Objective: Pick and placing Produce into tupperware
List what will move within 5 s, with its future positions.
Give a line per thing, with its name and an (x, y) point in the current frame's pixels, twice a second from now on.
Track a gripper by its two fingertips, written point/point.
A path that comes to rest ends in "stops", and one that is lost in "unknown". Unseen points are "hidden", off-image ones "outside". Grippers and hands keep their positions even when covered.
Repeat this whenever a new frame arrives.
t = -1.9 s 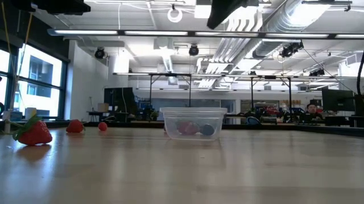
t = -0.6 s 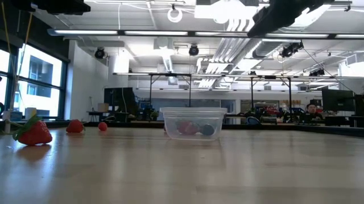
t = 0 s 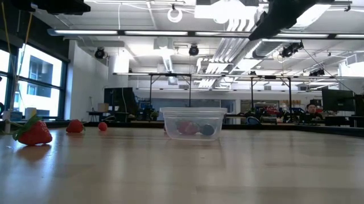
robot's left gripper: (90, 10)/(88, 9) outside outside outside (97, 46)/(98, 46) (101, 91)/(101, 91) (97, 113)/(96, 112) (109, 113)/(99, 114) (105, 122)/(94, 122) (108, 126)/(96, 127) (108, 128)/(99, 128)

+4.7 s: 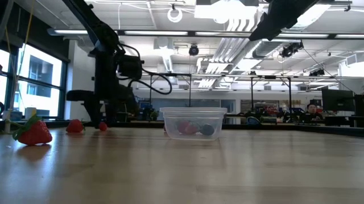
small red raspberry: (102, 126) (103, 126) (103, 126) (114, 112) (140, 76) (166, 40) (188, 54) (189, 86) (190, 117) (190, 120) (189, 128)
robot's left gripper: (108, 127)/(97, 128) (107, 128)/(99, 128) (105, 128)/(98, 128) (112, 121)/(108, 120) (158, 68)/(155, 66) (176, 31)/(171, 29) (191, 63)/(186, 63) (188, 107)/(185, 107) (194, 119)/(190, 119) (194, 120)/(189, 121) (195, 120)/(186, 122)

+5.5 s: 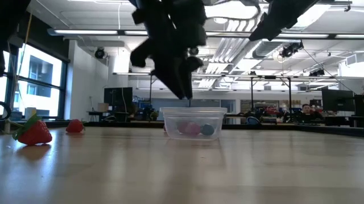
robot's left gripper: (190, 98)/(183, 98) (163, 59)/(159, 60) (134, 59)/(131, 59) (96, 64)/(95, 63) (65, 98)/(64, 97) (62, 110)/(61, 109) (62, 120)/(59, 120) (60, 126)/(55, 128) (70, 132)/(67, 135) (80, 128)/(77, 132) (83, 129)/(79, 133)

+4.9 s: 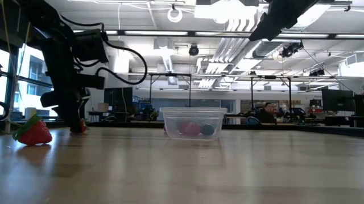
red strawberry: (79, 126) (79, 126) (83, 125) (100, 119) (135, 84) (166, 33) (177, 63) (181, 103) (184, 115) (185, 124) (187, 125)
robot's left gripper: (83, 128)/(79, 133) (81, 129)/(78, 133) (82, 130)/(80, 132) (97, 126)/(95, 127) (137, 90)/(136, 89) (168, 39)/(166, 37) (179, 68)/(173, 67) (180, 108)/(173, 108) (188, 120)/(181, 121) (187, 123)/(180, 124) (187, 123)/(183, 124)

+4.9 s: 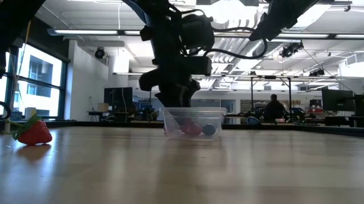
robot's left gripper: (187, 123)/(183, 124) (190, 121)/(183, 122) (186, 122)/(178, 124) (183, 131)/(175, 133) (186, 129)/(178, 132) (184, 125)/(174, 128) (184, 96)/(175, 98) (166, 77)/(157, 77) (144, 49)/(136, 45) (115, 21)/(110, 14) (53, 39)/(49, 34)

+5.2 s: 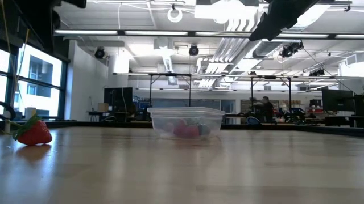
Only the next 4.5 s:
red strawberry: (34, 132) (34, 132) (34, 132) (34, 132) (34, 132) (32, 132) (32, 133) (35, 132) (54, 126) (103, 96)
robot's left gripper: (51, 52)/(49, 45) (48, 84)/(50, 75) (46, 110)/(55, 101) (47, 116)/(56, 110) (38, 134)/(50, 126) (25, 136)/(36, 128) (21, 145)/(30, 139) (23, 146)/(30, 142) (46, 139)/(50, 135) (97, 112)/(101, 105)

